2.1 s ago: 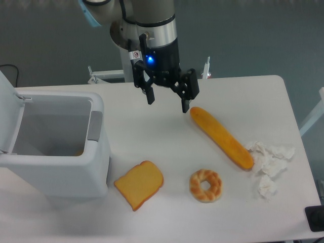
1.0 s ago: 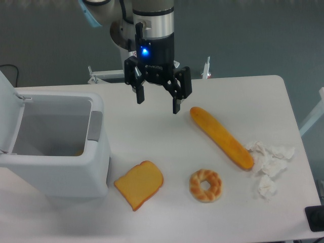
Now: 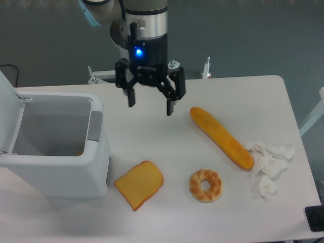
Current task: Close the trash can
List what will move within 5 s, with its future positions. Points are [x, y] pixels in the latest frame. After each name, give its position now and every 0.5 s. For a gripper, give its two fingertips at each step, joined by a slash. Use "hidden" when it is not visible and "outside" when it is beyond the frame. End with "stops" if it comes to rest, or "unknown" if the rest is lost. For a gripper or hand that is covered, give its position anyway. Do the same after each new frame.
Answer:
white trash can lid: [4, 109] [4, 109] [4, 109] [4, 109] [4, 109] [4, 109] [4, 109] [4, 109] [4, 109] [8, 107] [15, 106]
gripper: [171, 111]/[136, 103] [143, 120]/[104, 114] [94, 108]/[49, 99] [49, 85]/outside [6, 52]/outside outside outside outside outside outside outside

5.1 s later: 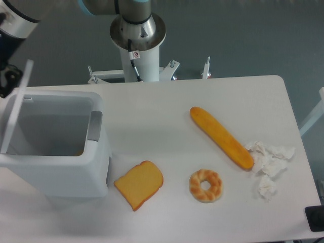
white trash can lid: [16, 106] [24, 111] [32, 116] [39, 120] [41, 122] [43, 123] stops
gripper: outside [16, 114]/outside [37, 123]/outside [51, 127]/[12, 107] [55, 130]/[18, 110] [60, 127]/[24, 109] [66, 125]/[28, 109] [66, 126]/[28, 109] [67, 127]/[29, 110] stops

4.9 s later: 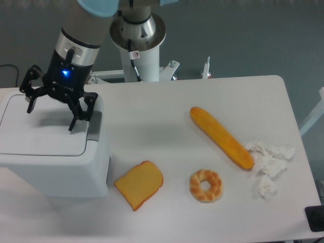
gripper: [69, 128]/[31, 112] [69, 128]/[31, 112] [70, 129]/[32, 113] [70, 129]/[32, 112] [70, 129]/[33, 112] [70, 128]/[33, 112] [74, 127]/[35, 110] [116, 124]/[75, 110] [193, 116]/[151, 106] [242, 100]/[201, 95] [261, 82]/[226, 78]

